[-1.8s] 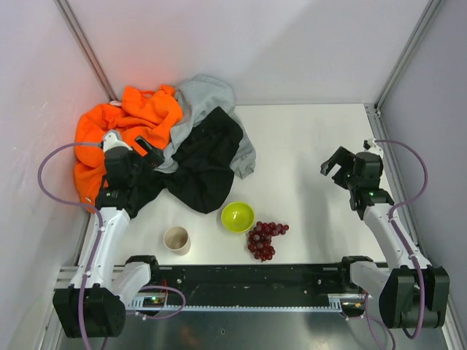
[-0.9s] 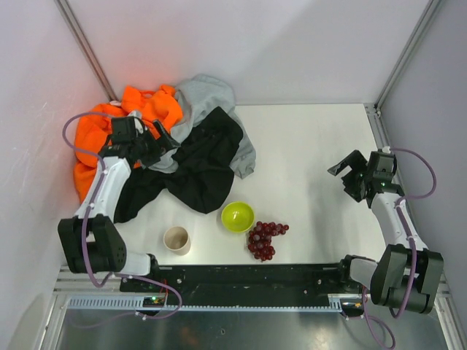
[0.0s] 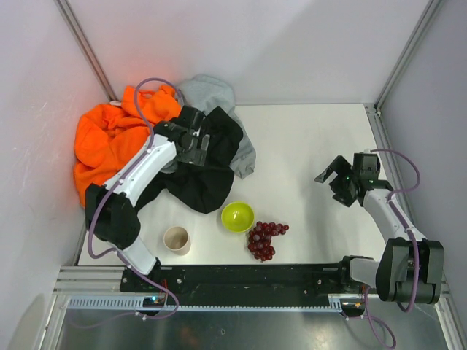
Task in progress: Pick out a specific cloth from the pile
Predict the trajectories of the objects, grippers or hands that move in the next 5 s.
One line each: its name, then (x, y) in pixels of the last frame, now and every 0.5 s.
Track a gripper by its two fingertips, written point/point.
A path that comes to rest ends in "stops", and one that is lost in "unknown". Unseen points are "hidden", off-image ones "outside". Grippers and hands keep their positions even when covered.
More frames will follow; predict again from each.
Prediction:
orange fleece garment: (123, 139) (123, 139) (123, 139) (123, 139) (123, 139) (122, 139) (121, 140) (121, 140) (121, 140) (115, 141) (111, 141)
grey sweatshirt: (204, 125) (204, 125) (204, 125) (204, 125) (204, 124) (202, 120) (201, 118) (202, 121) (204, 121) (200, 112) (191, 116)
small black cloth: (204, 162) (204, 162) (204, 162) (204, 162) (204, 162) (197, 163) (191, 166) (196, 169) (196, 165) (187, 151) (174, 154)
large black jacket: (134, 184) (134, 184) (134, 184) (134, 184) (134, 184) (134, 184) (134, 184) (134, 184) (134, 184) (139, 177) (141, 173)
robot's left gripper: (173, 157)/(198, 163) (217, 146)/(240, 152) (226, 158)/(248, 165) (230, 162)/(251, 169) (238, 166)/(239, 167) (227, 142)/(227, 142) (182, 149)/(182, 149) (176, 166)/(200, 167) (196, 167)/(197, 167) (191, 118)/(191, 118) (131, 123)/(132, 123)
robot's right gripper: (317, 179)/(334, 195) (314, 180)/(332, 196) (317, 178)/(333, 194) (323, 179)/(339, 196) (320, 181)/(335, 197) (319, 180)/(335, 196) (317, 181)/(332, 197) (314, 182)/(330, 198) (313, 182)/(329, 198) (311, 174)/(326, 189) (307, 175)/(323, 190)

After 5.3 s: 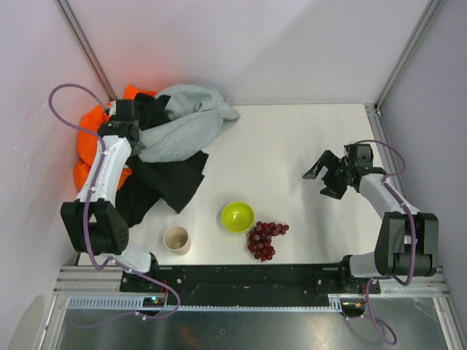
orange fleece garment: (111, 141) (113, 140) (113, 141) (115, 144) (116, 148) (117, 151) (117, 153) (115, 153) (115, 152) (115, 149) (114, 145)
grey sweatshirt: (187, 123) (192, 126) (193, 126) (198, 118) (205, 106) (198, 106) (185, 115) (182, 117) (184, 121) (189, 123) (190, 123)
small black cloth: (168, 163) (173, 167) (176, 166) (187, 154) (194, 139) (183, 143) (174, 157) (171, 161) (174, 166) (180, 174) (182, 177)
large black jacket: (140, 173) (142, 173) (144, 172) (153, 164) (164, 149) (156, 149) (145, 155) (143, 157) (143, 156) (144, 151) (144, 151)
robot's left gripper: (129, 154)/(130, 154) (124, 173)/(147, 164) (139, 172)/(156, 165) (177, 131)/(178, 130) (201, 102)/(202, 102) (149, 105)/(151, 104) (129, 140)/(130, 139) (125, 148)/(126, 147) (127, 162)/(144, 147) (140, 173)/(157, 158) (145, 181)/(162, 167)
robot's right gripper: (304, 177)/(320, 191) (299, 173)/(316, 186) (298, 175)/(316, 187) (305, 168)/(322, 181) (302, 156)/(318, 168) (267, 145)/(284, 154) (225, 147)/(241, 155) (211, 157)/(224, 166) (203, 149)/(214, 159) (192, 144)/(202, 156) (199, 143)/(209, 156)

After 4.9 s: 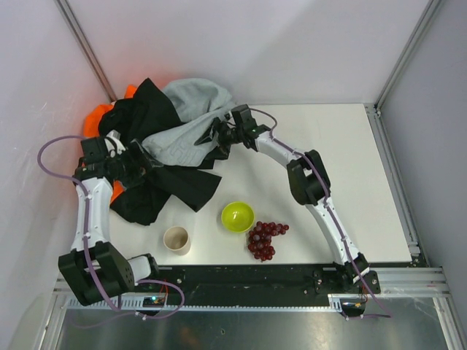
grey sweatshirt: (189, 123) (193, 124) (193, 121) (202, 120) (215, 123) (218, 124) (215, 125) (215, 124) (208, 120) (204, 118) (204, 117)
small black cloth: (181, 176) (185, 181) (189, 182) (193, 151) (195, 133) (195, 134) (192, 143) (189, 150) (195, 164) (199, 168) (201, 152)
large black jacket: (144, 151) (144, 152) (153, 155) (176, 115) (176, 96) (175, 98) (170, 111) (165, 117) (165, 130) (171, 135) (178, 126)
robot's left gripper: (145, 178)/(162, 164) (146, 200)/(164, 184) (167, 187)/(170, 186) (192, 123)/(192, 123) (180, 75)/(181, 75) (179, 87)/(179, 87) (156, 125)/(158, 123) (148, 139)/(163, 123) (150, 164)/(169, 149) (168, 198)/(188, 187) (191, 167)/(191, 167)
robot's right gripper: (196, 143)/(206, 156) (212, 141)/(221, 155) (226, 136)/(235, 150) (246, 131)/(255, 145) (243, 138)/(254, 150) (227, 141)/(243, 146) (227, 144)/(245, 146) stops

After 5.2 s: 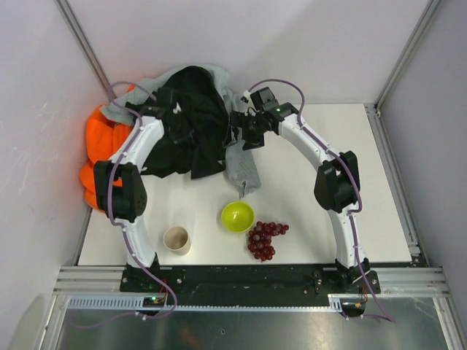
orange fleece garment: (111, 153) (109, 156) (109, 157) (109, 157) (109, 157) (109, 158) (117, 161) (130, 170) (126, 179) stops
grey sweatshirt: (204, 117) (207, 122) (207, 122) (207, 122) (207, 122) (211, 123) (234, 123) (256, 117) stops
small black cloth: (201, 144) (202, 125) (200, 127) (198, 129) (198, 130) (198, 135) (208, 125) (227, 118) (232, 131) (247, 171) (247, 172)
large black jacket: (180, 122) (178, 109) (179, 108) (179, 108) (179, 108) (181, 108) (182, 110) (181, 118) (171, 132) (172, 138) (171, 139)
robot's left gripper: (194, 139)/(194, 139) (175, 85)/(175, 85) (173, 82)/(173, 82) (175, 81)/(175, 81) (177, 82)/(177, 82) (170, 90)/(170, 90) (157, 110)/(157, 110) (143, 128)/(143, 128) (128, 150)/(128, 150) (127, 154)/(129, 153) (130, 153)/(133, 149)
robot's right gripper: (225, 146)/(243, 148) (210, 149)/(228, 150) (189, 166)/(206, 168) (181, 166)/(195, 170) (185, 166)/(186, 167) (207, 165)/(207, 165) (229, 129)/(229, 129) (258, 90)/(258, 90) (274, 105)/(274, 105) (258, 126)/(277, 128) (221, 173)/(238, 167)

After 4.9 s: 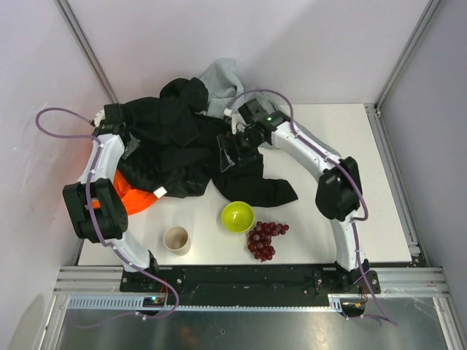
orange fleece garment: (125, 181) (125, 181) (125, 181) (123, 183) (121, 185) (120, 186) (120, 186) (117, 186) (113, 178) stops
small black cloth: (247, 172) (247, 174) (247, 174) (253, 147) (295, 126) (324, 109) (331, 106) (360, 115) (351, 133) (343, 150) (347, 148)
large black jacket: (171, 139) (170, 140) (169, 141) (165, 139) (165, 146) (168, 151) (171, 154) (178, 157) (174, 159) stops
robot's left gripper: (129, 153)/(133, 149) (132, 148)/(135, 144) (133, 146)/(134, 145) (124, 152)/(124, 152) (117, 154)/(117, 154) (116, 155)/(117, 154) (131, 146)/(146, 129) (133, 113)/(156, 97) (205, 57)/(221, 52) (265, 112)/(265, 112) (236, 115)/(236, 115)
robot's right gripper: (223, 169)/(240, 164) (218, 187)/(232, 180) (237, 182)/(237, 182) (267, 118)/(267, 118) (312, 70)/(312, 70) (342, 26)/(342, 26) (369, 35)/(369, 35) (392, 52)/(392, 52) (391, 68)/(391, 68) (382, 93)/(382, 93) (380, 100)/(380, 100)

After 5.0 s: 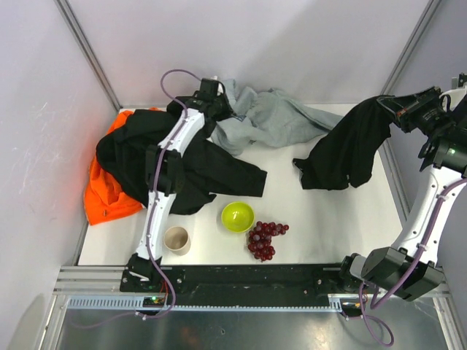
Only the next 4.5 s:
orange fleece garment: (113, 177) (104, 183) (102, 185) (101, 185) (101, 185) (101, 185) (100, 186) stops
grey sweatshirt: (266, 120) (237, 122) (234, 123) (233, 124) (231, 124) (226, 127) (214, 132) (206, 137) (211, 136) (210, 134)
small black cloth: (347, 148) (349, 147) (360, 130) (363, 124) (359, 130) (362, 129) (371, 124) (369, 125) (345, 139) (336, 149)
large black jacket: (172, 159) (151, 169) (144, 169) (142, 169) (142, 169) (142, 169) (139, 170) stops
robot's left gripper: (236, 115)/(236, 115) (173, 128)/(173, 128) (154, 126)/(154, 126) (209, 86)/(223, 82) (246, 140)/(259, 136) (230, 143)/(241, 142) (186, 146)/(194, 144) (172, 147)/(189, 142) (175, 97)/(195, 87) (176, 95)/(195, 86)
robot's right gripper: (380, 100)/(380, 100) (385, 94)/(385, 94) (400, 71)/(400, 71) (407, 59)/(407, 59) (401, 70)/(401, 70) (404, 71)/(404, 71) (423, 53)/(423, 53) (412, 46)/(412, 46) (355, 143)/(355, 143) (353, 129)/(373, 145)

